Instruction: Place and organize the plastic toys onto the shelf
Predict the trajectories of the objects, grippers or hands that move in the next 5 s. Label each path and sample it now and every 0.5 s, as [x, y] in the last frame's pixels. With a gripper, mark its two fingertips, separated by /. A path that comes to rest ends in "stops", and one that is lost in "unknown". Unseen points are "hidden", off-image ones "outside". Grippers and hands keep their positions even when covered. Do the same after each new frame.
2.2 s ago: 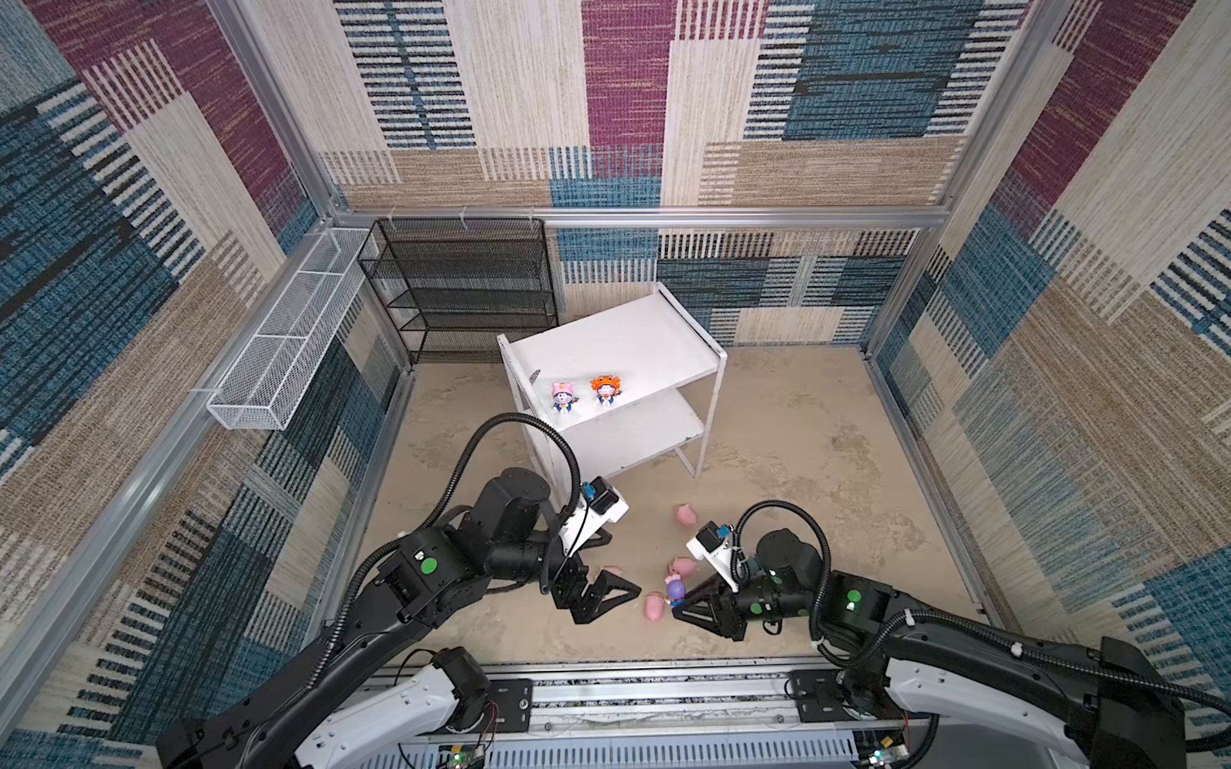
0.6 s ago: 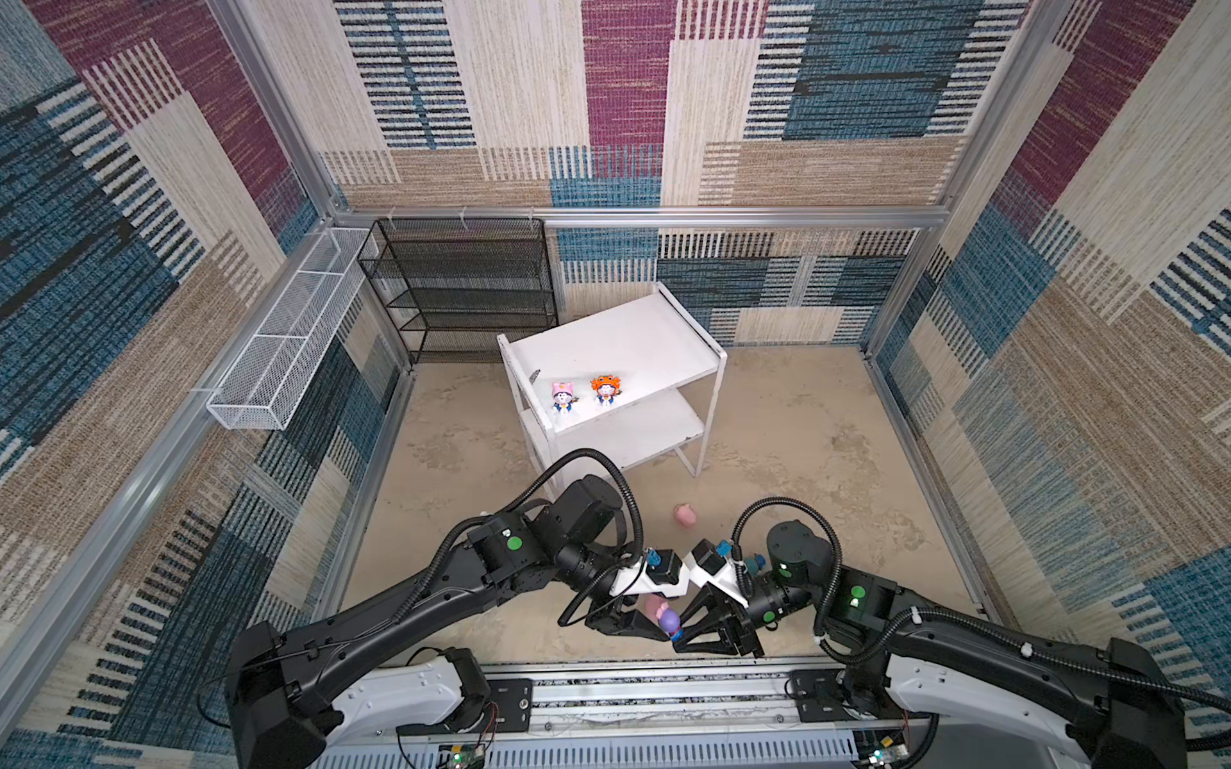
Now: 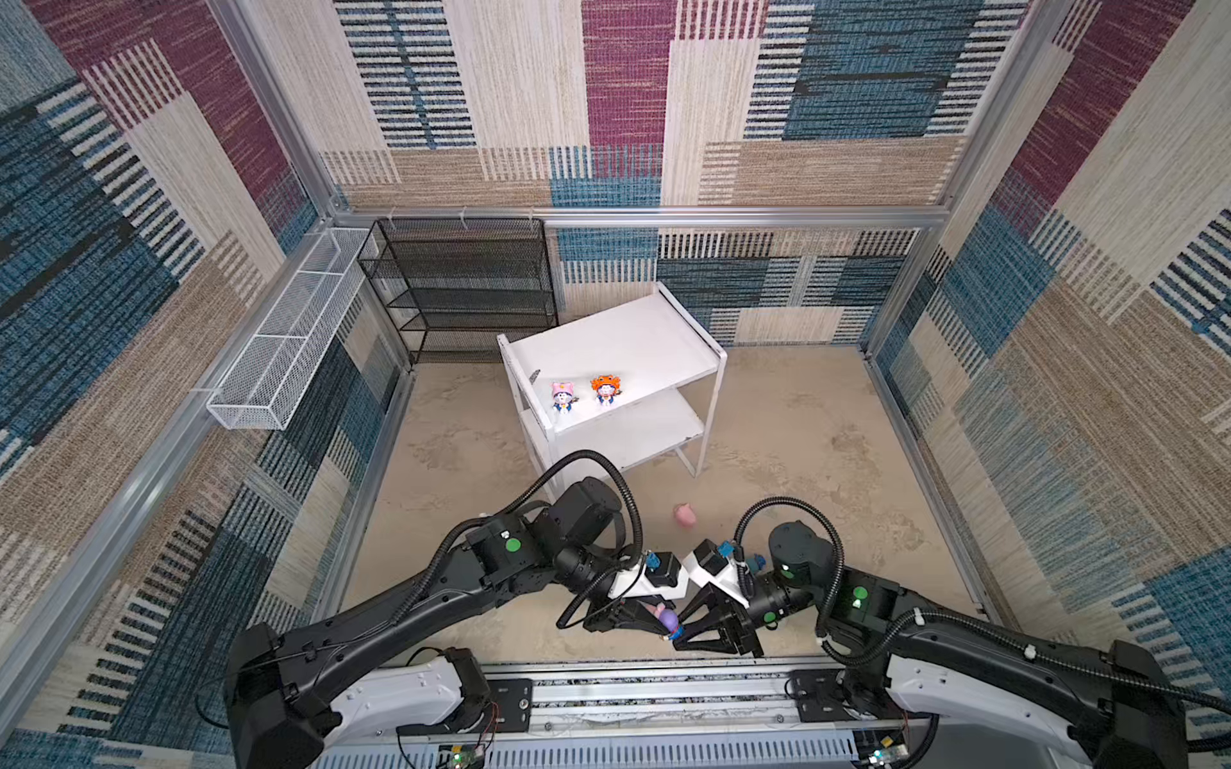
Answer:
purple-haired figurine: [669, 623] [675, 600] [665, 573] [654, 575] [654, 575] hidden hidden [658, 619] stops
robot's left gripper: [670, 611]/[666, 631] [671, 590]/[671, 608] [658, 569]/[667, 582] [646, 569]/[656, 578] [648, 569]/[659, 578] [646, 569]/[658, 578] [628, 559]/[655, 607] [646, 589]/[650, 639] [655, 616]/[655, 625] [656, 620]/[656, 622] [660, 601]/[660, 603]
robot's right gripper: [674, 645]/[670, 633] [675, 637]/[672, 604] [667, 590]/[679, 553] [656, 593]/[670, 553] [649, 586]/[655, 566] [649, 588]/[653, 574] [655, 631]/[654, 616] [660, 643]/[656, 629] [659, 647]/[655, 632] [660, 644]/[656, 630] [654, 627]/[652, 600]

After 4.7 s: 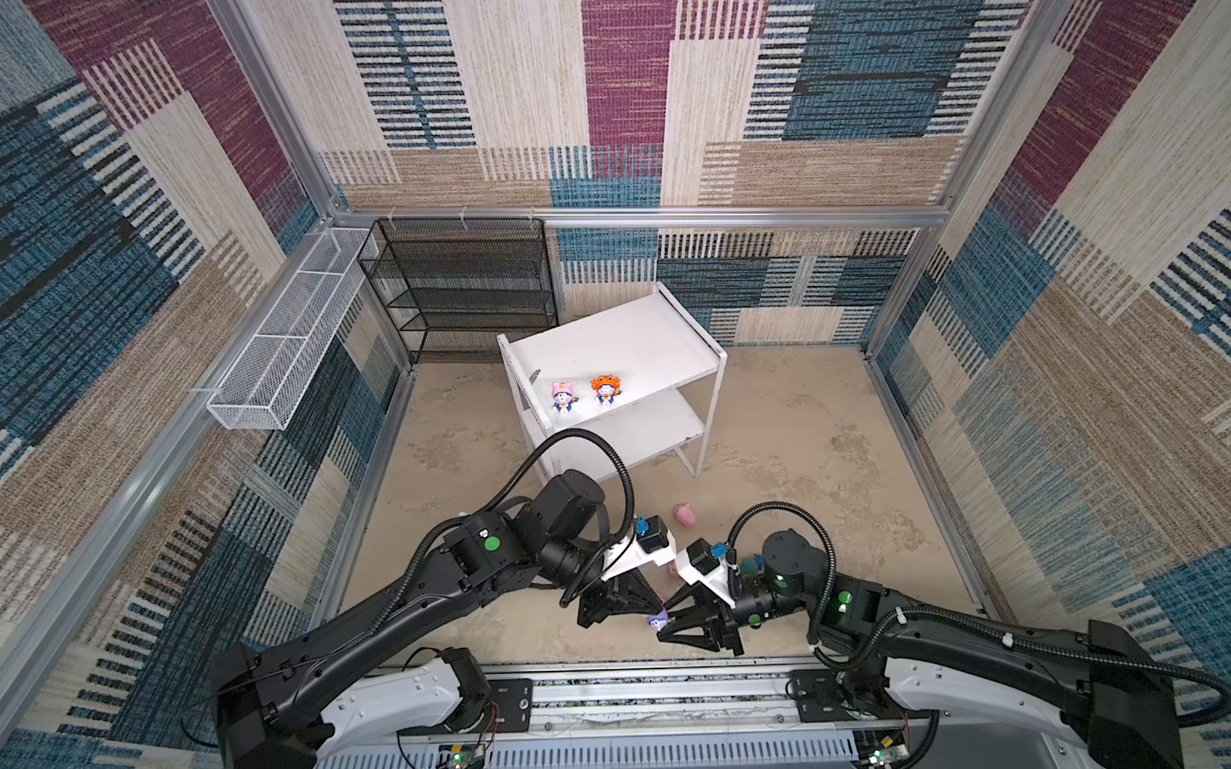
purple-haired figurine: [658, 619] [657, 604] [655, 589] [651, 576] [650, 571] [650, 566] [652, 555] [657, 527] [657, 446] [656, 392] [651, 377]
robot's left gripper: [659, 610]/[659, 612] [659, 590]/[660, 592] [656, 575]/[657, 577] [652, 563]/[653, 564] [651, 554]/[653, 556] [653, 552]/[655, 553] [640, 525]/[666, 548] [583, 489]/[628, 532] [548, 479]/[597, 525] [549, 474]/[598, 520] [544, 466]/[595, 512]
robot's right gripper: [658, 637]/[654, 619] [653, 621]/[653, 588] [649, 608]/[653, 576] [646, 587]/[661, 552] [639, 581]/[655, 549] [641, 573]/[649, 558] [642, 569]/[650, 553] [648, 537]/[657, 522] [647, 442]/[658, 428] [646, 392]/[659, 380] [641, 379]/[652, 366]

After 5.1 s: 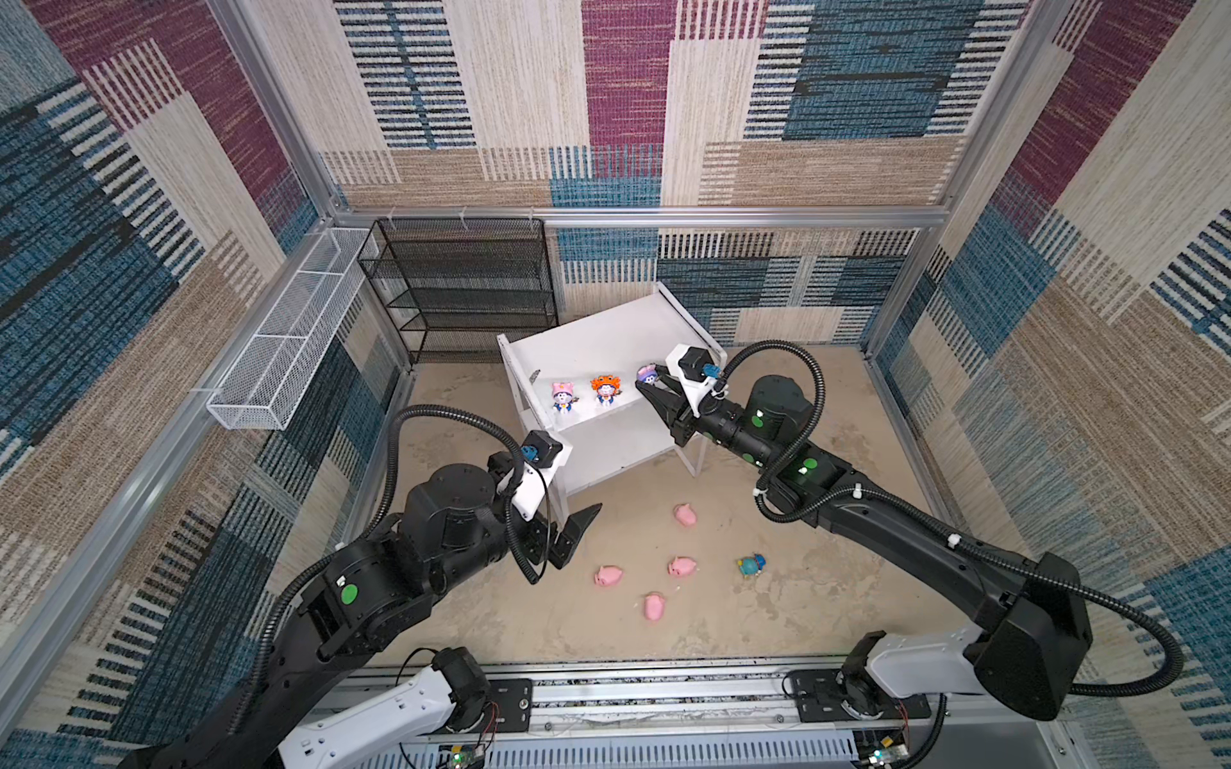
robot's right gripper: [638, 382]/[650, 368] [635, 388]/[646, 375] [633, 388]/[646, 372] [632, 389]/[649, 370] [638, 386]/[659, 361] [654, 402]/[672, 379] [653, 403]/[657, 397] [647, 400]/[651, 394] stops

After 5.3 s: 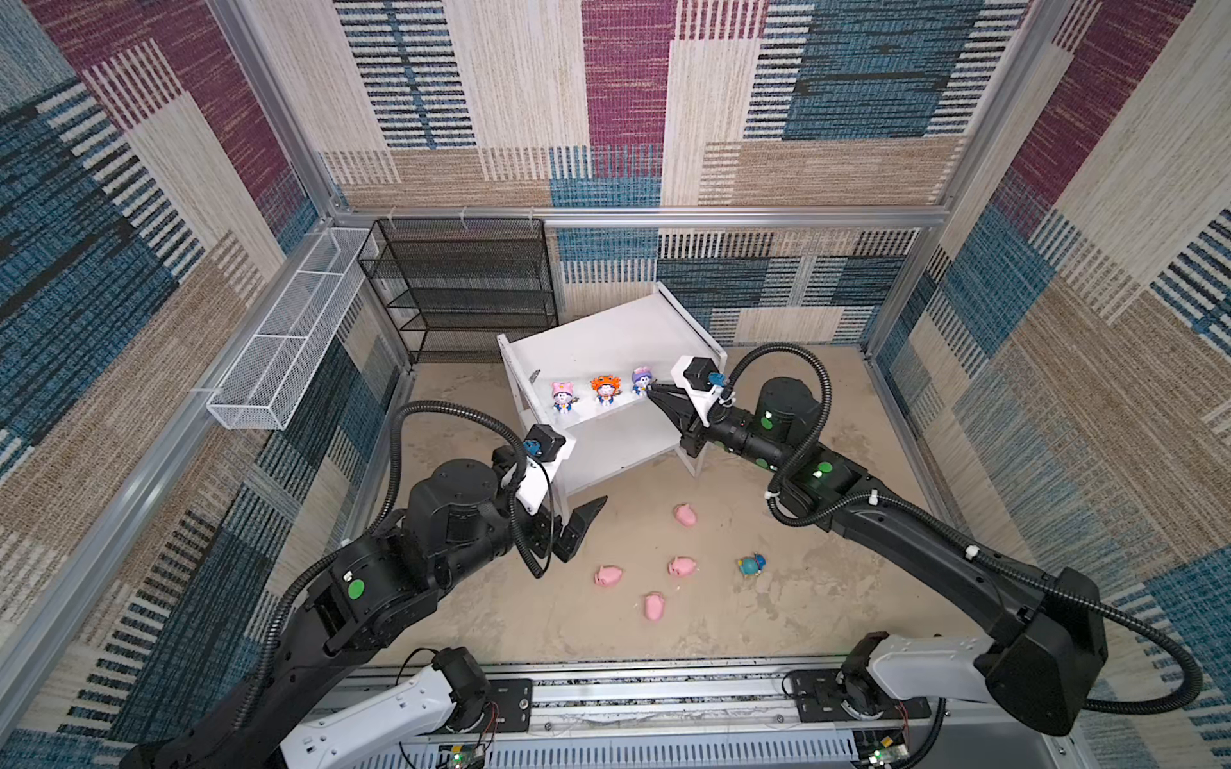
teal and blue figurine: [752, 565] [752, 565] [752, 565] hidden hidden hidden hidden hidden hidden hidden [662, 579]
robot's left gripper: [551, 454]/[603, 499] [559, 468]/[607, 515] [578, 494]/[618, 546] [580, 505]/[617, 559] [581, 506]/[618, 560] [582, 504]/[619, 558] [582, 505]/[619, 559] [587, 504]/[624, 558] [590, 501]/[627, 555] [590, 505]/[626, 559] [608, 550]/[619, 623]
robot's right gripper: [649, 392]/[653, 387] [686, 445]/[703, 424] [720, 516]/[752, 513] [732, 559]/[770, 568] [707, 577]/[735, 579] [702, 557]/[735, 555] [702, 570]/[734, 566] [702, 574]/[727, 571] [706, 573]/[720, 571] [694, 553]/[704, 549] [664, 591]/[664, 582]

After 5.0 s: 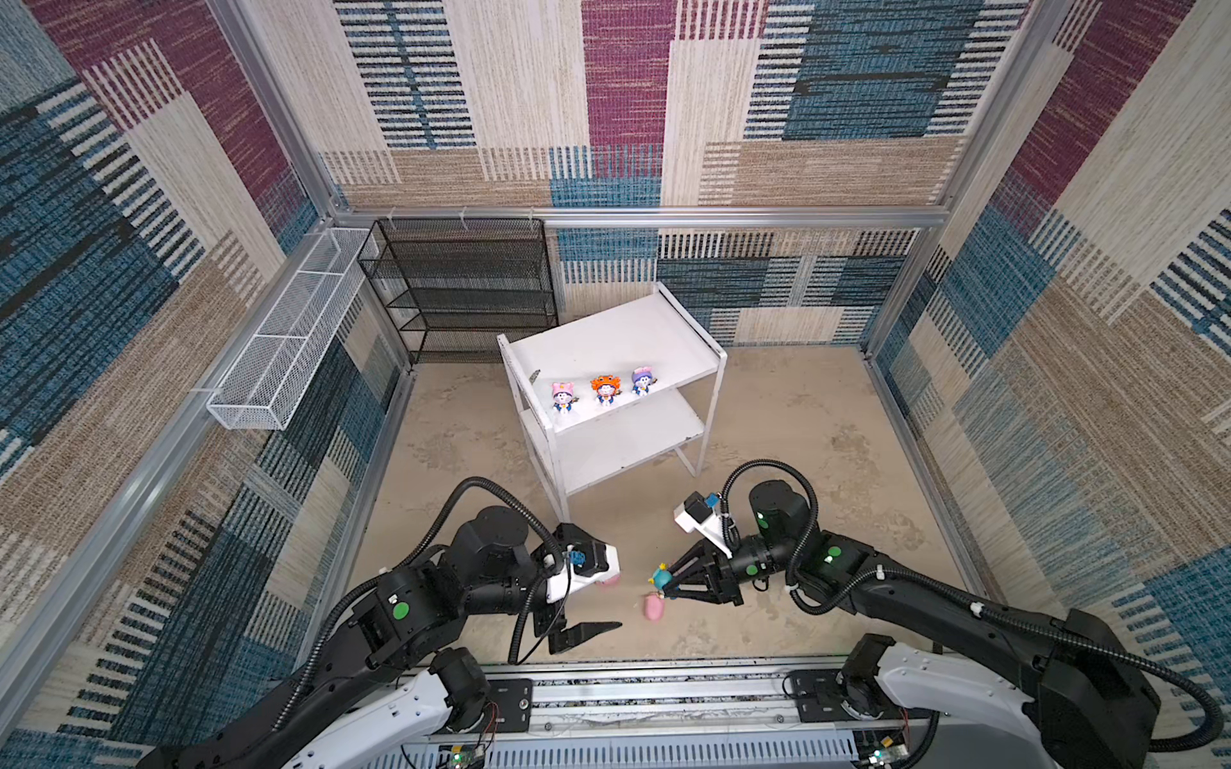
teal and blue figurine: [662, 579] [656, 604] hidden hidden hidden hidden [644, 611] [645, 598] [649, 577] [650, 579] [652, 591]
robot's left gripper: [608, 550]/[619, 623] [639, 585]/[629, 648] [649, 584]/[639, 639] [655, 595]/[645, 642] [655, 603]/[648, 632] [647, 607]/[644, 629] [638, 603]/[641, 623] [638, 587]/[645, 602] [642, 574]/[649, 586] [643, 573]/[651, 585] [626, 554]/[653, 607]
robot's right gripper: [664, 591]/[664, 582] [659, 615]/[653, 604] [660, 625]/[653, 614] [658, 625]/[651, 614] [658, 626]/[651, 615] [660, 625]/[649, 599] [659, 597]/[662, 558] [657, 602]/[667, 556] [650, 602]/[661, 556] [644, 590]/[648, 574] [645, 603]/[647, 590]

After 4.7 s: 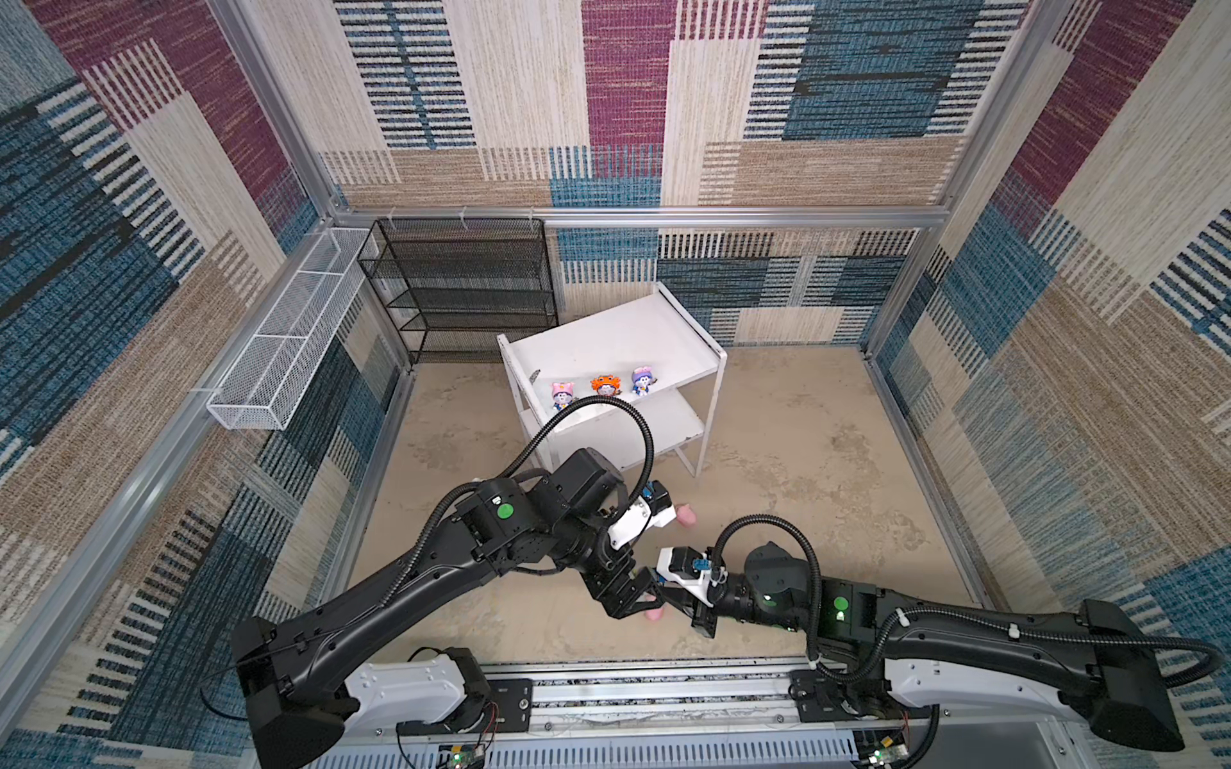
teal and blue figurine: [650, 581] [653, 601] [652, 617] [649, 612] [649, 609] [651, 603] stops
robot's left gripper: [632, 558]/[661, 604] [622, 566]/[639, 626] [650, 591]/[649, 636] [654, 603]/[653, 632] [653, 610]/[653, 626] [653, 607]/[654, 622] [657, 600]/[658, 615] [641, 578]/[647, 618] [644, 599]/[645, 611] [641, 605]/[642, 607] [643, 582]/[647, 619]
robot's right gripper: [644, 588]/[647, 576] [651, 613]/[651, 601] [650, 638]/[647, 627] [646, 634]/[642, 623] [648, 634]/[644, 624] [647, 637]/[642, 614] [645, 628]/[642, 614] stops

